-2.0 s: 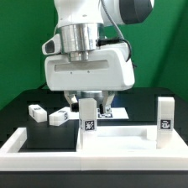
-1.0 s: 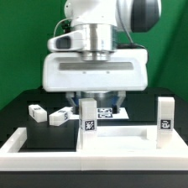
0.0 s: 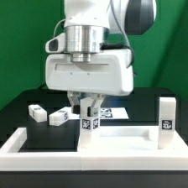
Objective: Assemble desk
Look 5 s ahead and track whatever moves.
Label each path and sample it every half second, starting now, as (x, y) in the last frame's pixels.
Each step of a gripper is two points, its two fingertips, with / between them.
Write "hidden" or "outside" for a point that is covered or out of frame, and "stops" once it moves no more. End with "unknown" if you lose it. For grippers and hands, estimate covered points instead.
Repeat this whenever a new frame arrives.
robot gripper: (76, 114)/(92, 117) (73, 114)/(82, 117) (84, 111)/(78, 117) (89, 111)/(74, 119) (92, 111)/(76, 120) (96, 109)/(82, 117) (109, 102)/(98, 110) (127, 94)/(122, 103) (134, 96)/(131, 105) (128, 106)/(130, 116) (122, 120)/(126, 130)

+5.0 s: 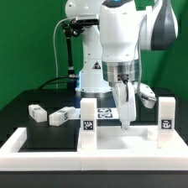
white desk top: (127, 142) (127, 142) (127, 142) (127, 142) (127, 142) (128, 142) (124, 140) (119, 137) (113, 134) (110, 133) (108, 131)
white desk leg: (88, 123) (88, 123) (88, 123) (88, 123) (88, 123) (88, 123) (97, 123) (110, 122) (123, 120) (136, 116) (144, 111)
white desk leg: (166, 122) (166, 122) (166, 122) (166, 122) (166, 123) (166, 123) (162, 119) (155, 112) (148, 106) (127, 102) (104, 102)
robot gripper: (122, 120)/(126, 130) (120, 127)/(123, 138) (118, 128)/(123, 139) (119, 130)/(122, 137) (119, 132)/(121, 135) (119, 131)/(121, 135) (111, 130)/(114, 133) (99, 129)/(104, 132) (87, 127)/(94, 130) (83, 131)/(89, 131) (81, 135)/(88, 133)

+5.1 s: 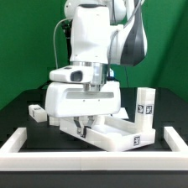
white desk top: (108, 131) (98, 132) (88, 133) (112, 138) (117, 140) (126, 140) (128, 141) stops
white desk leg: (145, 110) (133, 108) (120, 106) (142, 109) (147, 110) (155, 110) (156, 111) stops
white desk leg: (99, 101) (79, 104) (60, 106) (77, 110) (81, 111) (89, 111) (90, 112) stops
robot gripper: (81, 136)/(87, 134) (85, 137)/(88, 138) (89, 138)/(89, 142) (114, 143)/(114, 148) (120, 145)/(121, 150) (128, 146)/(129, 151) (128, 142)/(129, 147) (126, 135)/(127, 142) (124, 129)/(125, 136) (98, 94)/(110, 96) (75, 92)/(98, 95)

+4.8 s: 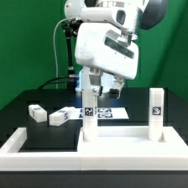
robot gripper: (97, 95)/(114, 98) (41, 88)/(74, 90) (43, 88)/(78, 91) (22, 95)/(54, 96) (23, 101)/(51, 102) (26, 106)/(52, 106) (33, 110)/(57, 110) (43, 116)/(66, 116) (46, 119)/(69, 120) (49, 120)/(65, 120) (48, 118)/(62, 118)

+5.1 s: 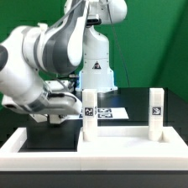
white desk leg: (61, 115) (59, 93) (54, 86) (47, 82) (82, 77) (108, 88) (145, 97) (160, 101) (169, 111) (167, 115) (169, 117)
robot gripper: (48, 117)/(62, 118) (45, 94)/(62, 94) (40, 81)/(58, 81) (33, 71)/(53, 71) (68, 60)/(90, 59) (95, 70)/(117, 69) (133, 80)/(155, 79) (149, 84)/(171, 83) (157, 93)/(180, 92) (156, 97)/(179, 97) (159, 99)/(182, 99)

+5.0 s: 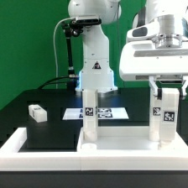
white desk leg: (169, 117) (169, 118) (167, 119) (169, 120) (170, 121) (175, 124) (177, 125) stops
robot gripper: (159, 99)/(182, 99) (158, 100)/(182, 100) (157, 101)/(180, 101) (158, 102)/(185, 103) (153, 103)/(186, 104) (150, 103)/(186, 104) (149, 103)/(186, 104) (163, 90)/(186, 89) (146, 91)/(186, 92) (149, 84)/(186, 87) (154, 85)/(186, 90)

